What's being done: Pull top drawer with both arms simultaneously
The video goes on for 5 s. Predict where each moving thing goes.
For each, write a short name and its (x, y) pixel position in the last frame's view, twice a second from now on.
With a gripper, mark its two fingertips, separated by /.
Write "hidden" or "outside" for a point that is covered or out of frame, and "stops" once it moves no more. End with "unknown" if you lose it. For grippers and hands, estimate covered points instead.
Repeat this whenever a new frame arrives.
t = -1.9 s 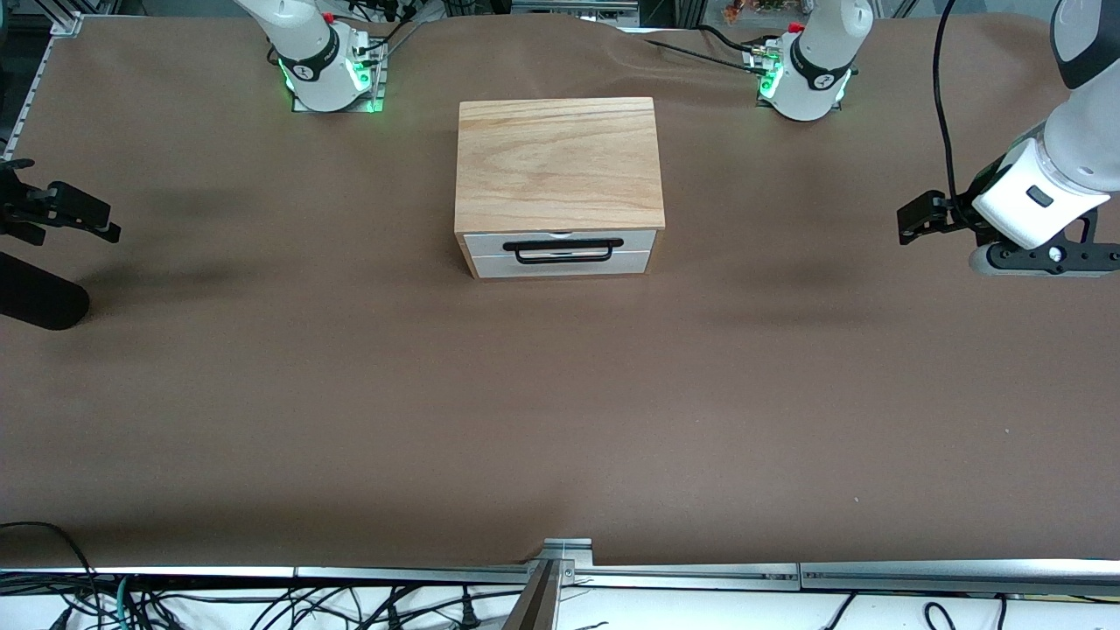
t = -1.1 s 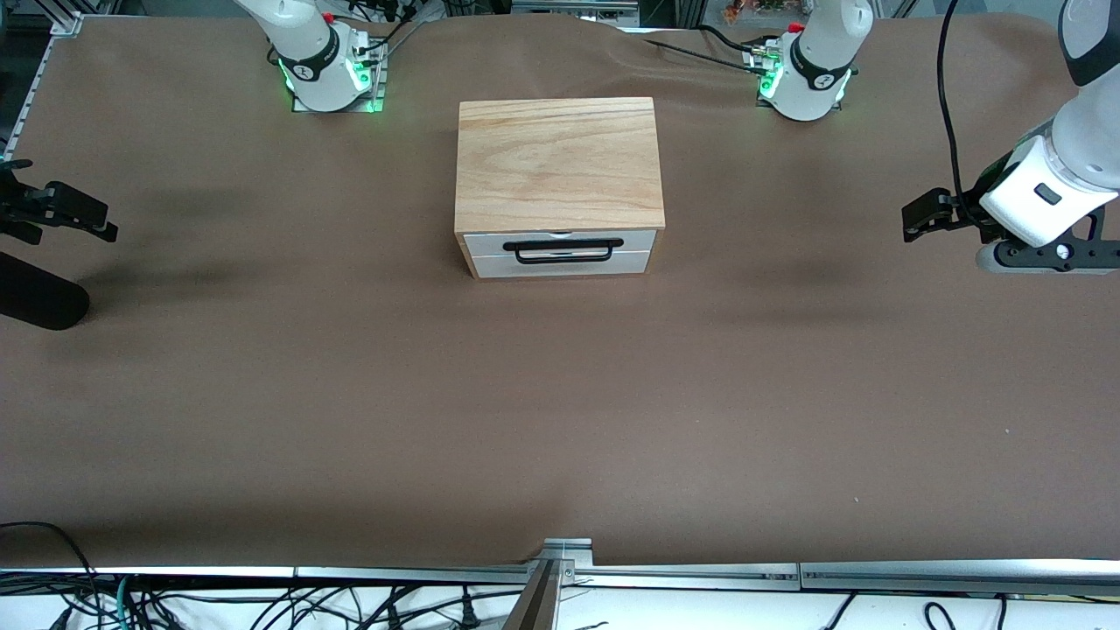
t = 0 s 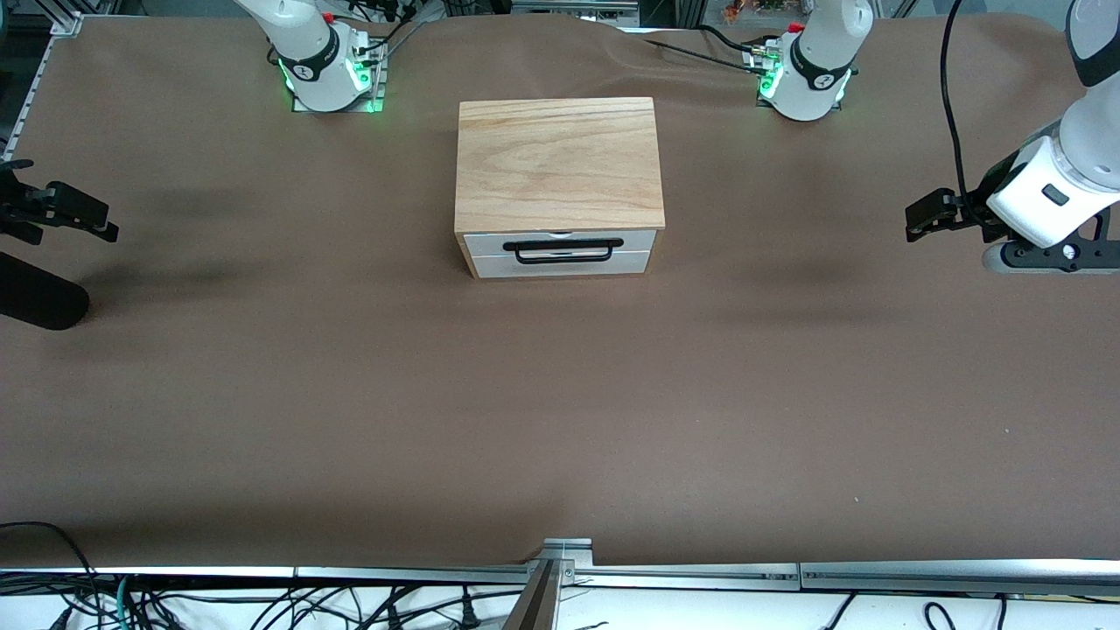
robot's left gripper: (911, 234)/(980, 234) (912, 232)/(982, 232) (912, 232)/(982, 232) (911, 232)/(981, 232) (909, 231)/(978, 231) (896, 229)/(965, 231) (857, 241)/(919, 246) (750, 290)/(798, 296) (683, 285)/(716, 292) (649, 286)/(664, 304) (614, 258)/(620, 283)
robot's right gripper: (43, 238)/(112, 236) (44, 238)/(113, 236) (112, 253)/(175, 247) (213, 264)/(261, 251) (297, 289)/(326, 274) (378, 312)/(387, 294) (442, 308)/(443, 287) (485, 294)/(484, 270) (508, 285)/(508, 260) (520, 272)/(520, 247) (526, 268)/(525, 243)

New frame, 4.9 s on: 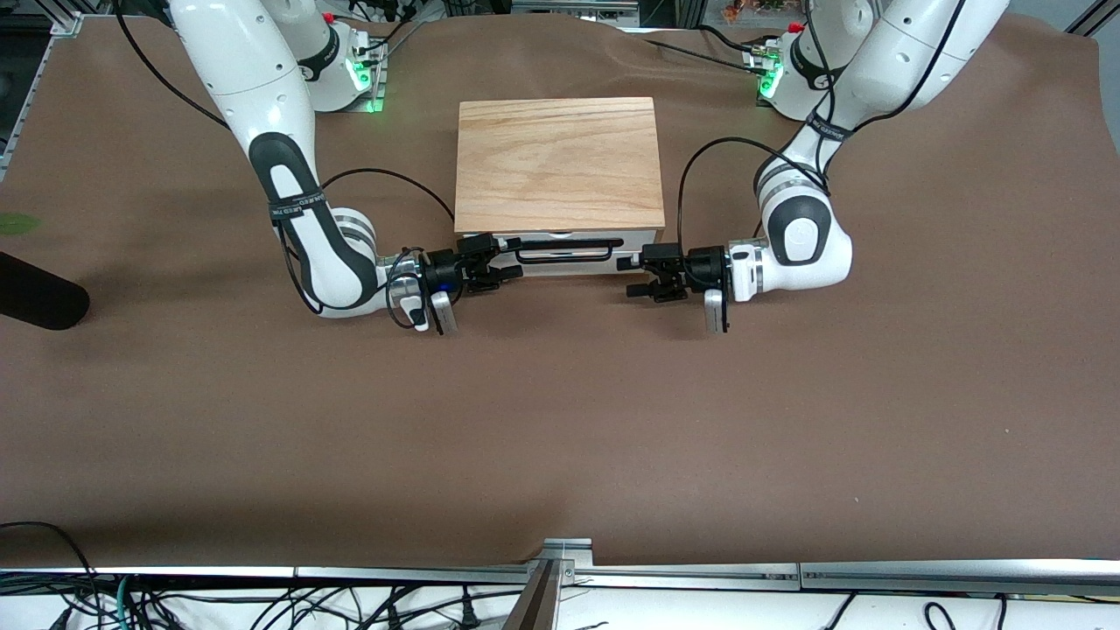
wooden top drawer with white front and black handle: (560, 185) (560, 185) (560, 185) (560, 185) (560, 185) (560, 185) (560, 185) (560, 185) (560, 193) (561, 209) (562, 231)
robot's left gripper: (618, 266)/(626, 290) (609, 249)/(611, 274) (600, 245)/(600, 265) (594, 245)/(594, 259) (593, 249)/(593, 255) (593, 248)/(592, 254) (593, 249)/(593, 254) (593, 249)/(593, 254) (596, 258)/(596, 262) (599, 276)/(598, 280) (601, 300)/(601, 303)
robot's right gripper: (523, 268)/(523, 243) (533, 264)/(532, 245) (533, 255)/(531, 242) (527, 254)/(524, 241) (526, 252)/(524, 244) (526, 252)/(524, 245) (525, 252)/(524, 248) (526, 253)/(525, 248) (527, 263)/(526, 258) (528, 281)/(527, 277) (528, 306)/(528, 302)

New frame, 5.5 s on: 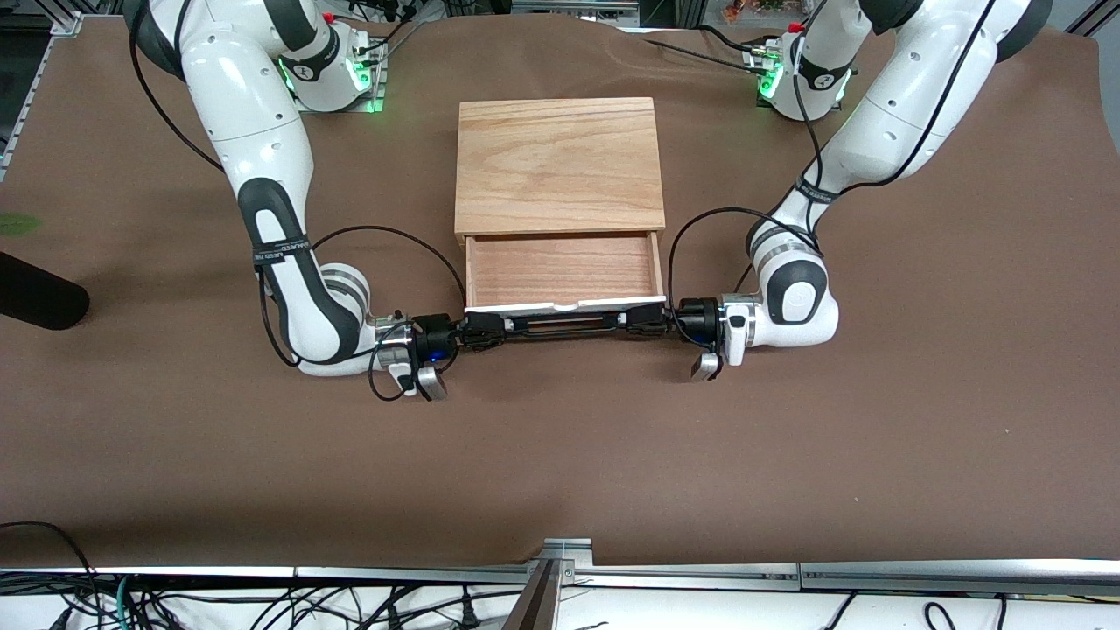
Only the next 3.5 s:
robot's left gripper: (603, 321)/(604, 323) (604, 325)/(604, 327) (638, 332)/(638, 335) (661, 336)/(664, 338) (726, 337)/(743, 343) (802, 286)/(841, 299) (894, 233)/(955, 248) (925, 224)/(992, 242)
robot's right gripper: (529, 328)/(529, 325) (530, 333)/(530, 329) (470, 379)/(468, 365) (394, 387)/(408, 371) (297, 380)/(332, 364) (211, 351)/(264, 344) (73, 308)/(140, 304) (57, 261)/(127, 259)

